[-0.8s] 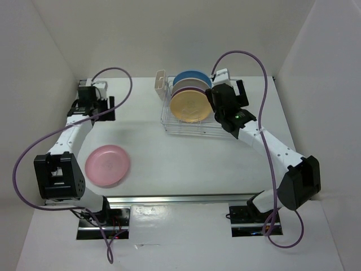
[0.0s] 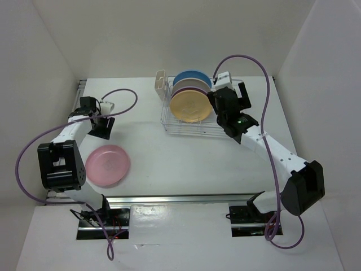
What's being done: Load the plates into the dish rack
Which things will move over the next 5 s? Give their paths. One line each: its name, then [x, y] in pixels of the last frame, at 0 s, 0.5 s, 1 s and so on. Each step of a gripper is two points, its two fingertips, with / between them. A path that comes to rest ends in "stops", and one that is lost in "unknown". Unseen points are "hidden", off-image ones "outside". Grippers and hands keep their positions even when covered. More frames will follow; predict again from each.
pink plate: [107, 165] [107, 165] [109, 162] [117, 155] [124, 145] [128, 140] [118, 99] [155, 83] [178, 76] [185, 80] [193, 91]
robot's left gripper: [97, 135]/[109, 138] [101, 141]/[111, 146] [106, 142]/[114, 146] [110, 136]/[110, 136] [108, 134]/[110, 135] [113, 133]/[113, 133] [96, 90]/[96, 90] [139, 68]/[139, 68] [159, 66]/[159, 66] [165, 70]/[165, 70] [175, 80]/[175, 80]

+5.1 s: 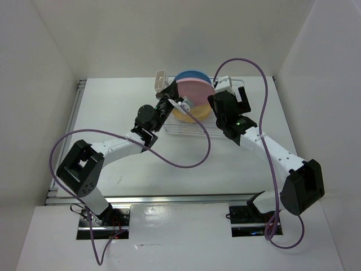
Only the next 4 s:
pink plate: [194, 92] [188, 100] [190, 108] [188, 108] [186, 107] [190, 111] stops
robot's left gripper: [176, 80]/[176, 80] [171, 87]/[171, 87] [177, 95]/[177, 95] [173, 89]/[182, 100] [147, 61]/[166, 70] [135, 89]/[153, 95] [102, 77]/[120, 70] [104, 81]/[121, 74] [99, 65]/[119, 61]
robot's right gripper: [225, 105]/[245, 100] [226, 105]/[246, 100] [225, 106]/[246, 101] [225, 107]/[245, 102] [227, 106]/[247, 102] [227, 102]/[247, 98] [225, 103]/[245, 99] [226, 102]/[246, 98] [231, 46]/[257, 45]

